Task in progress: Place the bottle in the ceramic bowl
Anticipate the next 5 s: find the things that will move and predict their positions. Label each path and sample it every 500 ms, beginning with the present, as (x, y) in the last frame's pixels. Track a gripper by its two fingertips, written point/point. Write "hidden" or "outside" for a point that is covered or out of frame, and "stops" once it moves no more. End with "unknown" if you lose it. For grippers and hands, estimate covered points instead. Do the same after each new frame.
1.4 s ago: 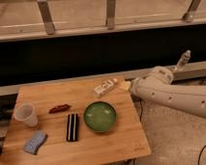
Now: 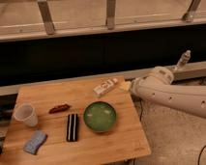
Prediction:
robot's right gripper: (121, 88)/(144, 93) (121, 88)/(144, 93) (118, 84)/(141, 87) (112, 80)/(135, 80) (114, 82)/(136, 82) (109, 77)/(130, 77) (106, 73)/(126, 74) (102, 72)/(122, 73) (102, 73)/(120, 76) (101, 76)/(119, 78) (100, 78)/(118, 81)

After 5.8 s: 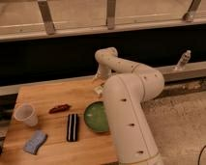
small white labeled bottle: (105, 88) (103, 86) (105, 84) (106, 79) (112, 79) (117, 81) (118, 86) (117, 90) (115, 94) (107, 98) (103, 103)
robot's right gripper: (94, 85)/(111, 87) (94, 88)/(111, 90) (100, 88)/(107, 89) (105, 85)/(107, 85) (113, 82)/(116, 82) (117, 84)/(119, 84) (117, 88)/(120, 88) (118, 92)/(120, 93) (114, 97)/(117, 97) (106, 99)/(109, 99) (100, 104)/(103, 104)

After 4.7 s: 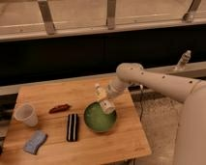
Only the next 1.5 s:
small white labeled bottle: (104, 100) (103, 106) (103, 108) (104, 108)
robot's right gripper: (103, 101)/(105, 101) (101, 108)/(103, 107) (99, 109)/(106, 108) (94, 110)/(111, 106)

